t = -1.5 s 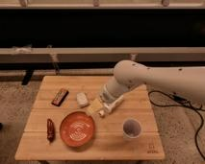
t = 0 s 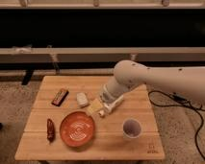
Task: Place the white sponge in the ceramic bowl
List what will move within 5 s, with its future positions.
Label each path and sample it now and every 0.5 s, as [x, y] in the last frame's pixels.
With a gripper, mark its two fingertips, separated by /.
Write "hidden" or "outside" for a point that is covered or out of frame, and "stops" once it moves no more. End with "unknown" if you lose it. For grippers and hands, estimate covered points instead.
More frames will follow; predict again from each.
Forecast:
robot's right gripper: [88, 113]/[101, 97] [88, 113]/[101, 97] [88, 112]/[101, 97] [79, 106]/[91, 91] [69, 102]/[81, 87] [71, 99]/[83, 85] [76, 101]/[87, 87] [75, 106]/[87, 92] [78, 106]/[86, 97] [83, 103]/[85, 101] [83, 94]/[84, 93]

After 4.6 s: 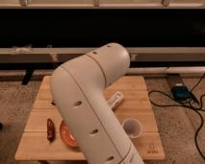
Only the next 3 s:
white sponge: hidden hidden [80, 92] [77, 102] [71, 117] [73, 128] [78, 133]
robot's right gripper: [84, 102]/[85, 101] [83, 92]/[84, 91] [84, 89]/[85, 88] [80, 111]/[81, 109] [75, 130]/[79, 117] [71, 136]/[76, 115] [74, 128]/[80, 109]

